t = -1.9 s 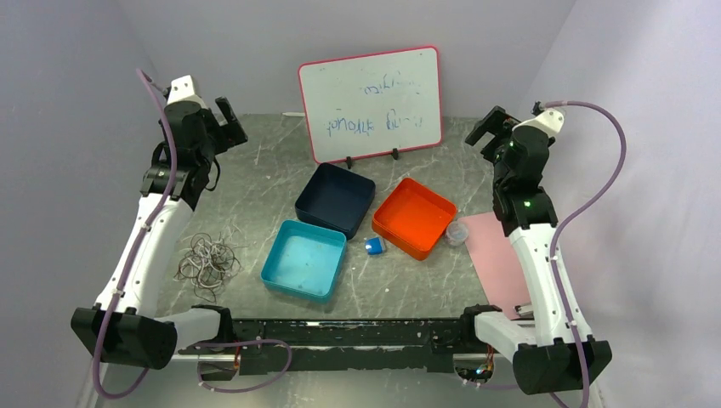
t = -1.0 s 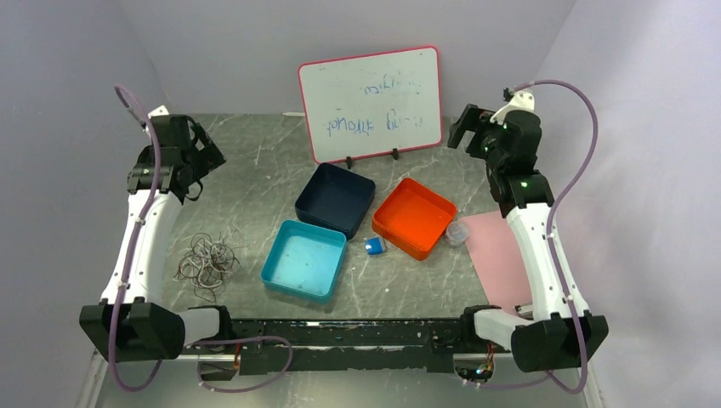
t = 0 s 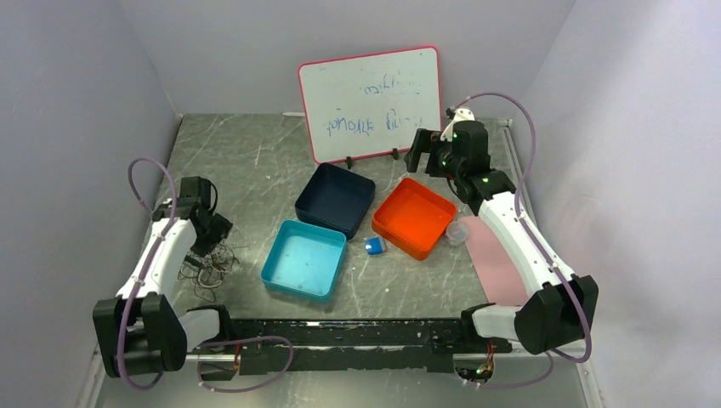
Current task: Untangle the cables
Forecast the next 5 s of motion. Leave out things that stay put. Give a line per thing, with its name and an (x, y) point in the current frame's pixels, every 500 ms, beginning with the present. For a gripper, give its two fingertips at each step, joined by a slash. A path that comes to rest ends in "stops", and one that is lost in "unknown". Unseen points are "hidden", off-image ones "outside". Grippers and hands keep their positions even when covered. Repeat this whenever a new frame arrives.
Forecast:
white cable: (207, 264) (218, 251) (246, 211) (261, 191) stops
white cable: (204, 263) (215, 251) (243, 211) (258, 194) stops
black cable: (208, 268) (216, 258) (246, 220) (260, 203) stops
brown cable: (211, 263) (221, 253) (248, 214) (263, 196) stops
robot's left gripper: (202, 266)/(223, 238) (227, 253)/(230, 249) (254, 207)/(255, 207) (255, 192)/(272, 184) (236, 177)/(255, 171) (234, 187)/(253, 182) (234, 198)/(252, 193) (235, 202)/(252, 197) (235, 200)/(252, 195) (234, 200)/(252, 195) (225, 197)/(250, 190)
robot's right gripper: (406, 157)/(437, 160) (402, 157)/(432, 159) (401, 156)/(431, 158) (404, 158)/(434, 161) (407, 161)/(437, 166) (363, 156)/(392, 151) (292, 175)/(314, 169) (285, 172)/(299, 170) (279, 173)/(291, 172) (283, 172)/(283, 172) (279, 153)/(280, 153)

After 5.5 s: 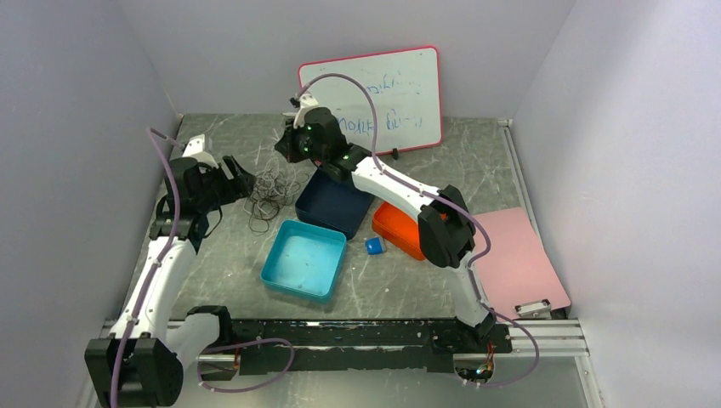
robot's left gripper: (231, 184)/(254, 177) (243, 178)/(262, 173) (235, 170)/(258, 174) (247, 164)/(266, 180) (261, 155)/(271, 173) (269, 159)/(277, 175) (274, 162)/(274, 163) (272, 161)/(272, 162) (269, 160)/(269, 161) stops
robot's right gripper: (277, 147)/(277, 147) (273, 154)/(273, 154) (278, 161)/(278, 161) (280, 172)/(280, 172) (282, 175)/(282, 175) (280, 177)/(280, 177) (279, 175)/(280, 174) (287, 184)/(295, 176) (293, 182)/(302, 173) (284, 181)/(293, 173) (289, 183)/(289, 183)

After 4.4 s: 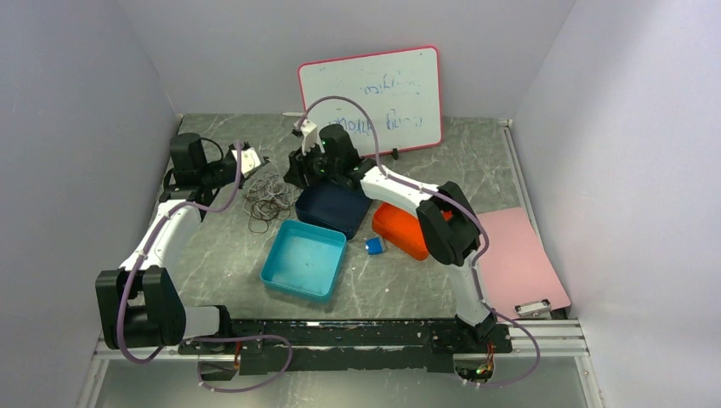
white cable: (267, 194) (267, 193) (267, 184) (266, 176) (267, 174) (269, 172) (281, 151) (302, 122) (344, 112) (378, 121) (371, 135)
robot's left gripper: (269, 160)/(269, 161) (268, 158)/(268, 159) (246, 160)/(266, 175) (232, 170)/(257, 172) (246, 163)/(266, 159) (264, 167)/(283, 162) (269, 184)/(288, 178) (267, 190)/(284, 185) (261, 195)/(278, 189) (258, 196)/(270, 191) (239, 180)/(260, 169)
robot's right gripper: (284, 179)/(293, 171) (287, 182)/(288, 182) (290, 162)/(290, 162) (276, 132)/(276, 132) (274, 141)/(274, 141) (272, 141)/(272, 141) (282, 100)/(282, 100) (316, 69)/(316, 69) (376, 43)/(376, 43) (400, 39)/(400, 39) (400, 50)/(400, 50)

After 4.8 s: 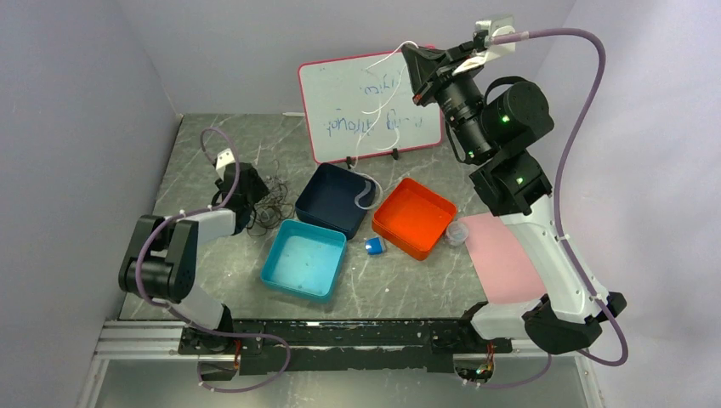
white cable: (377, 126) (364, 145) (351, 164) (337, 182) (330, 189) (330, 196) stops
robot's left gripper: (246, 192)/(262, 183) (228, 172)/(253, 158) (207, 170)/(236, 154) (217, 171)/(246, 159) (221, 172)/(249, 161) (227, 178)/(254, 168) (231, 182)/(257, 172) (233, 186)/(259, 176) (236, 187)/(257, 180) (241, 196)/(251, 192) (248, 193)/(254, 190)
robot's right gripper: (406, 45)/(406, 45) (371, 66)/(371, 66) (348, 108)/(348, 108) (343, 125)/(343, 125) (343, 166)/(343, 166) (351, 193)/(351, 193) (337, 195)/(337, 195) (338, 182)/(349, 177) (342, 181)/(356, 175) (341, 189)/(352, 184) (342, 191)/(353, 186)

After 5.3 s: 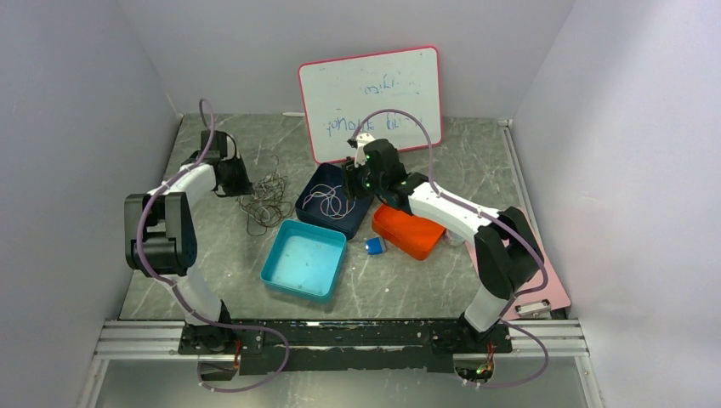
white cable: (261, 197) (256, 191) (248, 175) (246, 174) (244, 172) (232, 144) (215, 128) (203, 117) (207, 113) (210, 110) (212, 108)
black cable: (265, 208) (263, 206) (259, 201) (257, 203) (256, 207) (256, 207) (253, 211) (250, 214) stops
brown cable: (267, 200) (264, 197) (256, 192) (254, 197) (254, 203) (254, 203) (253, 207) (253, 210) (255, 211) stops
robot's left gripper: (253, 192)/(254, 192) (239, 165)/(239, 165) (230, 129)/(231, 129) (226, 126)/(227, 126) (227, 123)/(227, 123) (203, 68)/(204, 68) (163, 5)/(164, 5) outside outside outside outside
robot's right gripper: (342, 191)/(353, 186) (342, 186)/(356, 182) (324, 170)/(340, 161) (270, 167)/(284, 149) (231, 168)/(242, 152) (228, 182)/(236, 171) (236, 208)/(242, 198) (239, 218)/(247, 206) (240, 221)/(249, 209) (248, 195)/(260, 178) (245, 175)/(256, 155)

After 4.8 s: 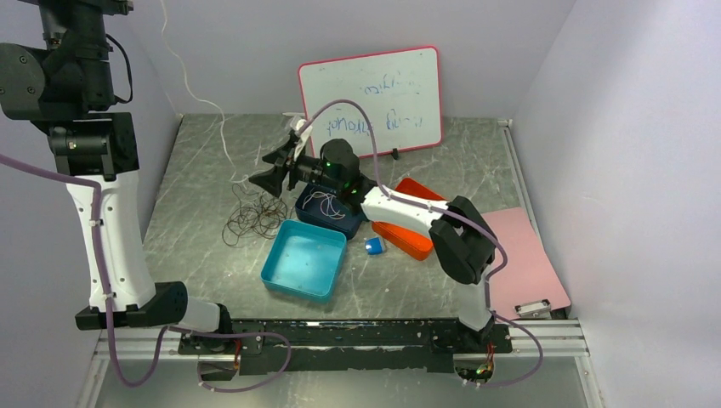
white cable: (211, 107) (214, 109) (218, 111) (255, 116) (307, 135) (329, 169) (332, 190) (330, 199) stops
robot's left gripper: outside outside outside outside (273, 97)/(273, 96) (306, 154)/(306, 154) (321, 179)/(322, 179) (319, 201)/(319, 201) (314, 201)/(320, 201) (305, 172)/(318, 171) (293, 172)/(308, 170)
robot's right gripper: (250, 177)/(262, 158) (235, 166)/(246, 146) (234, 163)/(235, 161) (269, 147)/(269, 147) (342, 137)/(342, 137) (347, 150)/(347, 150) (342, 163)/(342, 163) (328, 192)/(328, 192) (333, 201)/(333, 201) (335, 190)/(336, 190) (337, 186)/(349, 181)

